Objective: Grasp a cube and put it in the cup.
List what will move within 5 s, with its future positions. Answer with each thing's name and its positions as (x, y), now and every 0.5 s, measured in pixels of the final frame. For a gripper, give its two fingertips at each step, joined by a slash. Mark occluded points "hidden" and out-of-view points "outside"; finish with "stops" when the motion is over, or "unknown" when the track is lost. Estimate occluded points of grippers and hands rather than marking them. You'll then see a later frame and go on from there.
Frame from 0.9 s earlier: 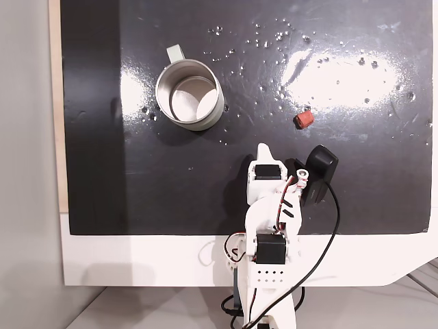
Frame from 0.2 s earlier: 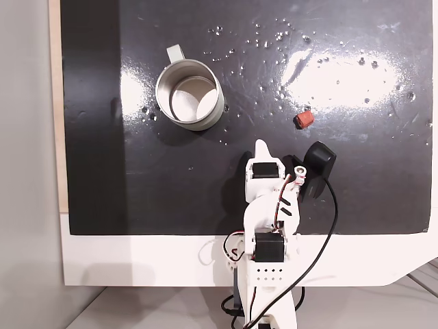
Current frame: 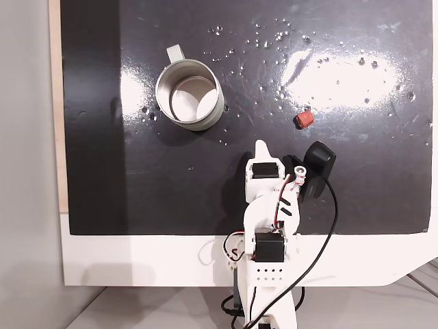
gripper: (264, 143)/(264, 143) (275, 141)/(275, 141) (290, 129)/(290, 129) (313, 114)/(313, 114) (318, 112)/(318, 112) (298, 121)/(298, 121) (309, 123)/(304, 100) (309, 128)/(303, 106) (310, 131)/(306, 111) (310, 129)/(306, 114) (310, 129)/(308, 121)

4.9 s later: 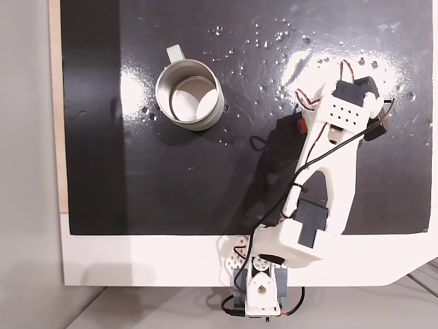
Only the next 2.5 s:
gripper: (310, 129)/(308, 121) (309, 119)/(307, 110) (309, 119)/(307, 109) (303, 112)/(300, 102) (256, 95)/(253, 85) (202, 90)/(199, 81)

